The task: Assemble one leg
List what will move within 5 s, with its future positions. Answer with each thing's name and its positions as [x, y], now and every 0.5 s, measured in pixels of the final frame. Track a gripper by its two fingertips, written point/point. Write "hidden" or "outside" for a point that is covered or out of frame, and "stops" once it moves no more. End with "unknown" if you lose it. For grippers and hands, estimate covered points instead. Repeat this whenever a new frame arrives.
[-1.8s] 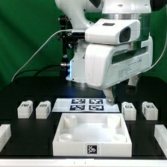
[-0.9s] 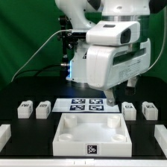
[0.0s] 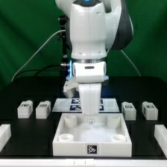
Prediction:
white square tabletop: [92, 135] [93, 136] [104, 139] [115, 142] [126, 145] stops
gripper: [91, 124]/[90, 114] [90, 120]/[90, 119] [90, 120]/[90, 119] [102, 123]/[102, 122] [119, 129]/[119, 127] [119, 130]/[118, 126] [119, 135]/[117, 122] [119, 135]/[117, 122] [125, 119]/[132, 108] [138, 107]/[156, 101] [144, 107]/[166, 103]

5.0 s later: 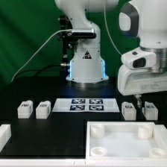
white tagged table leg: [150, 111] [150, 111] [150, 111] [151, 111] [152, 110] [152, 110] [146, 97] [142, 85] [142, 78] [140, 76] [151, 94]
gripper: [144, 107]/[166, 103] [144, 104]/[166, 102] [138, 107]/[160, 104] [141, 110]/[163, 109] [145, 111]/[160, 110] [148, 111]/[157, 110] [144, 104]/[154, 102] [134, 72]/[146, 71] [131, 77]/[144, 75] [132, 70]/[146, 69] [137, 84]/[152, 83]

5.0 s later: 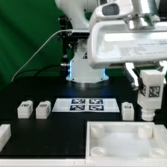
white tagged table leg: [151, 94] [158, 114] [162, 130] [159, 135] [158, 136] [158, 136] [158, 136] [158, 136] [158, 136] [159, 136] [160, 136]
gripper: [137, 84]/[152, 83] [152, 117]/[166, 115] [154, 123]/outside [151, 131]/[165, 129] [150, 132]/[164, 130] [141, 134]/outside [141, 134]/outside [138, 124]/outside [146, 128]/outside [154, 129]/outside [155, 129]/outside

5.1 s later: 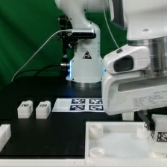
gripper: [154, 129]/outside [151, 128]/outside [154, 126]/[160, 131] [146, 127]/outside [141, 129]/outside [140, 132]/outside [152, 129]/outside [159, 129]/[163, 134] [153, 128]/[166, 134] [141, 130]/outside [146, 131]/outside

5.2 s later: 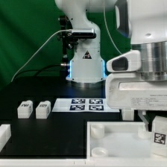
gripper: [156, 131]/outside [161, 128]/outside [163, 129]/[166, 135] [149, 128]/outside [141, 134]/outside [151, 134]/outside [155, 131]/[163, 138] [159, 130]/[160, 138] [151, 126]/outside [140, 130]/outside [144, 132]/outside

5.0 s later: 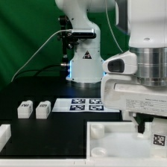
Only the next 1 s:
gripper: [144, 132]/outside [152, 131]/[164, 138] [158, 131]/[155, 136]

